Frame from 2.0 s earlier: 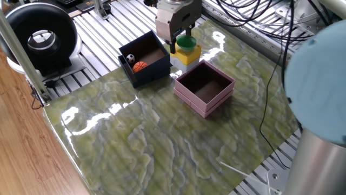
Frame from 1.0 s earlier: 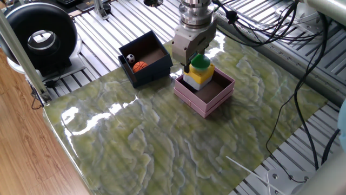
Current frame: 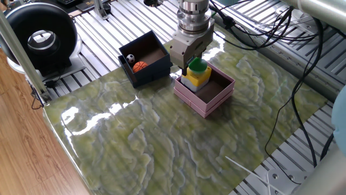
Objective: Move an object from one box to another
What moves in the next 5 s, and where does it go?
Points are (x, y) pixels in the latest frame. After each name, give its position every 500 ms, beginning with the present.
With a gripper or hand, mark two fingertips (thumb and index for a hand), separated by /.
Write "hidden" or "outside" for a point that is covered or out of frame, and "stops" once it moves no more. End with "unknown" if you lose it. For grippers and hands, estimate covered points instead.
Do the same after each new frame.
yellow and grey switch box with green button: (196, 75) (195, 76) (195, 77) (194, 78) (194, 79) (194, 80) (194, 81) (194, 81) stops
gripper: (191, 68)/(192, 67) (190, 69)/(191, 68) (188, 70)/(190, 69) (187, 71)/(188, 70) (187, 72)/(188, 71) (186, 73)/(188, 72) (187, 74)/(188, 73) (186, 75)/(189, 72) (185, 75)/(189, 72) (181, 77)/(190, 71) (180, 78)/(189, 71)

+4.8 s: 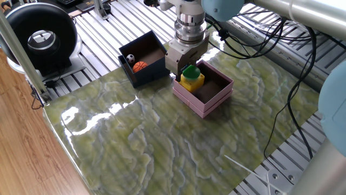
human hand: outside outside outside outside outside outside outside outside (103, 16)/(109, 9) (111, 18)/(122, 7) (122, 21)/(139, 12)
gripper: (181, 78)/(189, 71) (178, 80)/(190, 70) (172, 84)/(192, 68) (172, 79)/(188, 66) (167, 70)/(183, 59) (158, 58)/(171, 49) (160, 49)/(161, 48) (155, 40)/(156, 39) (149, 35)/(151, 34) (139, 27)/(148, 20) (133, 28)/(145, 17)

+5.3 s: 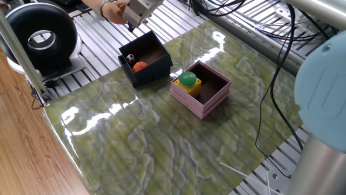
human hand: (125, 22)/(146, 22) (123, 24)/(148, 24) (125, 24)/(146, 22) (121, 23)/(139, 8) outside outside outside outside outside outside outside
gripper: (131, 29)/(146, 15) (130, 32)/(146, 17) (140, 27)/(144, 23) (142, 25)/(146, 21) (144, 30)/(148, 26) (150, 40)/(161, 29) (152, 38)/(159, 31) (159, 33)/(160, 32) (159, 32)/(161, 31) (159, 37)/(163, 33) (162, 40)/(166, 36)

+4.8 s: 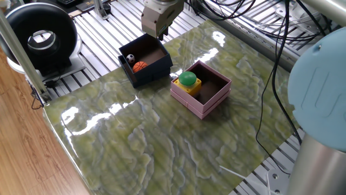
gripper: (160, 39)/(164, 35) (162, 43)/(169, 35) (146, 46)/(153, 38) (133, 53)/(143, 41) (131, 53)/(141, 42) (131, 58)/(141, 47) (134, 63)/(144, 52) (137, 67)/(146, 55) (136, 69)/(145, 58) stops

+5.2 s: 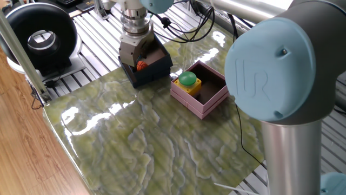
small orange basketball: (141, 68) (140, 68) (140, 68) (140, 67) (140, 67) (140, 65) (141, 59) (144, 52) (151, 46) (159, 41) (175, 47)
gripper: (134, 70)/(143, 59) (133, 71)/(141, 60) (135, 71)/(142, 60) (137, 70)/(142, 62) (139, 67)/(140, 66) (139, 66)/(140, 64) (141, 59)/(142, 58) (144, 50)/(145, 49) (150, 41)/(150, 39) (161, 41)/(162, 39) (176, 47)/(177, 46)

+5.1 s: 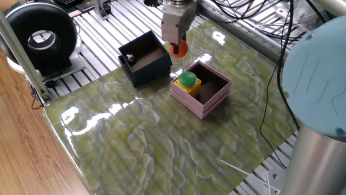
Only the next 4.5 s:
small orange basketball: (178, 48) (199, 53) (203, 57) (207, 62) (207, 64) (205, 67) (204, 74) (202, 78) (200, 76) (200, 76)
gripper: (179, 48)/(179, 47) (201, 53)/(202, 52) (209, 58)/(210, 57) (209, 62)/(209, 61) (206, 65)/(208, 61) (204, 67)/(207, 60) (200, 72)/(207, 58) (199, 72)/(206, 57) (186, 58)/(191, 51) (166, 42)/(173, 36)

